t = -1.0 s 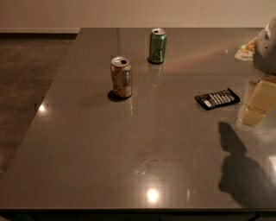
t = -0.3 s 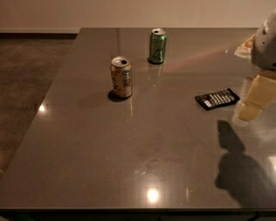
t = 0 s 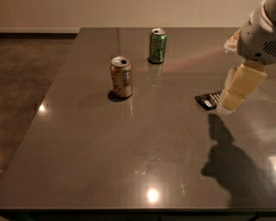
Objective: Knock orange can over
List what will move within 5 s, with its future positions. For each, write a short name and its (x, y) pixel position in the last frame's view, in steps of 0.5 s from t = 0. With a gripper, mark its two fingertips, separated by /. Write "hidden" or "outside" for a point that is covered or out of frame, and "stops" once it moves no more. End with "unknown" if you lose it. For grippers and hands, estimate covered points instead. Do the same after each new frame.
orange can: (122, 78) (122, 78) (122, 78) (122, 78) (122, 78) (122, 78) (122, 78) (122, 76) (124, 71) (131, 69) (140, 71)
robot gripper: (223, 111)/(226, 47) (194, 101)/(206, 43) (169, 94)/(189, 44) (151, 91)/(174, 47) (133, 90)/(158, 50) (123, 88)/(148, 53) (115, 88)/(141, 55) (115, 81)/(127, 63) (117, 75)/(124, 61) (125, 72)/(131, 58) (133, 75)/(139, 61)

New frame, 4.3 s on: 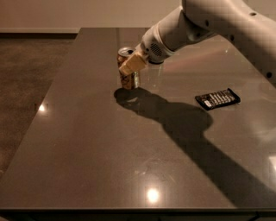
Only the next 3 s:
orange can: (129, 68) (137, 70) (145, 72) (151, 75) (152, 80) (150, 84) (141, 91)
robot gripper: (122, 71)/(129, 57) (130, 74)/(136, 60) (139, 78)/(144, 63) (145, 82)/(149, 67) (146, 86)/(150, 71) (147, 91)/(151, 72) (147, 101)/(153, 71)

